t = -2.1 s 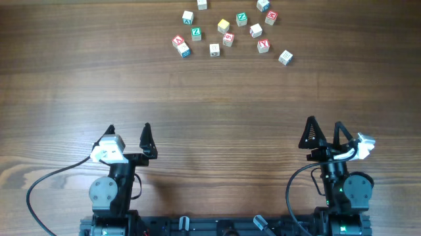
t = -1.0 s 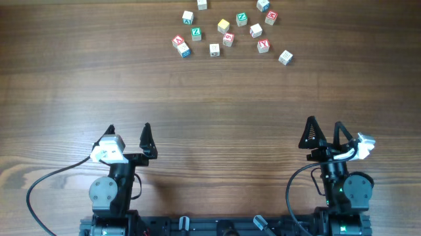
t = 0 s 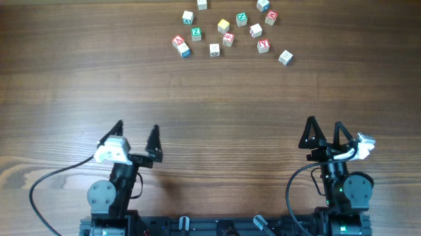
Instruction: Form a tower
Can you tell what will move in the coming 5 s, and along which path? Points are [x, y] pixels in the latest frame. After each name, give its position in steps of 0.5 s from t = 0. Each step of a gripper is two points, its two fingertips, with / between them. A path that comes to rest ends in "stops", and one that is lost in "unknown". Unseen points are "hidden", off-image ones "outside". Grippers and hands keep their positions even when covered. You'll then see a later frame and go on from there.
robot's left gripper: [118, 121]/[153, 124] [118, 93]/[156, 100] [130, 96]/[162, 95] [129, 35]/[164, 33] [156, 13]/[190, 11] [171, 46]/[200, 43] [174, 49]/[195, 43] [180, 49]/[188, 47] [158, 32]/[166, 29] [176, 90]/[186, 90] [227, 98]/[233, 99]

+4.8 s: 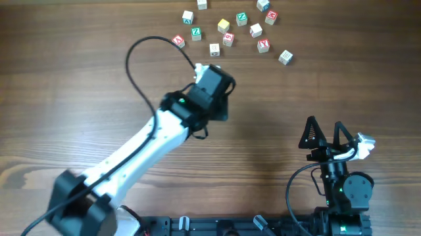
robot's left gripper: [210, 100]/[217, 101] [234, 95]/[241, 96] [234, 99]/[241, 100] [243, 99]/[250, 100] [233, 99]/[245, 100] [165, 49]/[207, 46] [101, 110]/[145, 110] stops
robot's right gripper: [311, 118]/[336, 122] [311, 118]/[336, 122] [311, 118]/[336, 122] [311, 118]/[336, 122] [311, 118]/[336, 122] [311, 118]/[336, 122] [301, 122]/[309, 120] [284, 51]/[311, 59] [245, 46]/[272, 44] [257, 45]/[265, 44] [252, 44]/[262, 44]

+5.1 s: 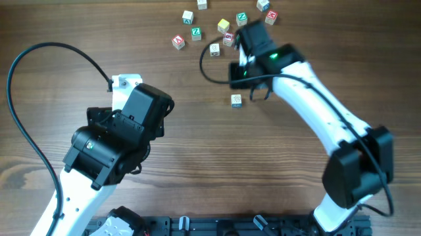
robot's right gripper: [235, 70]/[244, 70] [229, 91]/[237, 90] [223, 100]/[249, 100] [222, 100]/[246, 97] [225, 101]/[237, 99] [218, 103]/[246, 99] [222, 110]/[252, 106] [235, 117]/[240, 117] [236, 112]/[236, 112] [237, 108]/[237, 108] [237, 107]/[237, 107]

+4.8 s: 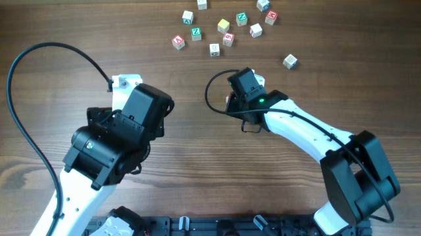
robot's right gripper: [237, 107]/[237, 107] [237, 107]/[237, 107] [236, 106]/[237, 107] [243, 118]/[243, 118] [278, 143]/[279, 143] [292, 82]/[317, 104] [278, 54]/[298, 71] [284, 60]/[290, 63] [243, 70]/[250, 68] [233, 93]/[239, 90] [232, 90]/[239, 89]

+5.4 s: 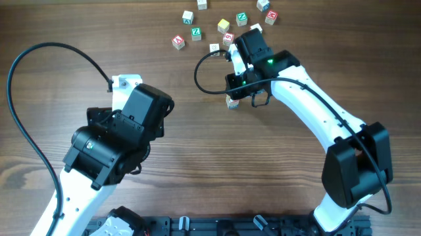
robot's right gripper: [229, 91]/[235, 89] [230, 93]/[237, 91] [229, 94]/[236, 92] [220, 97]/[245, 91] [218, 97]/[247, 93] [219, 99]/[248, 99] [222, 95]/[249, 97] [221, 88]/[250, 88] [219, 91]/[248, 87] [215, 94]/[244, 89] [214, 96]/[242, 91]

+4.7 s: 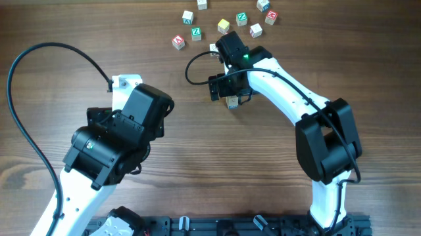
robot's right gripper: [214, 95]/[243, 90] [213, 96]/[241, 91] [211, 98]/[239, 93] [212, 98]/[239, 93] [212, 97]/[238, 93] [212, 98]/[238, 93] [214, 98]/[238, 94] [217, 101]/[239, 98] [220, 102]/[238, 99] stops

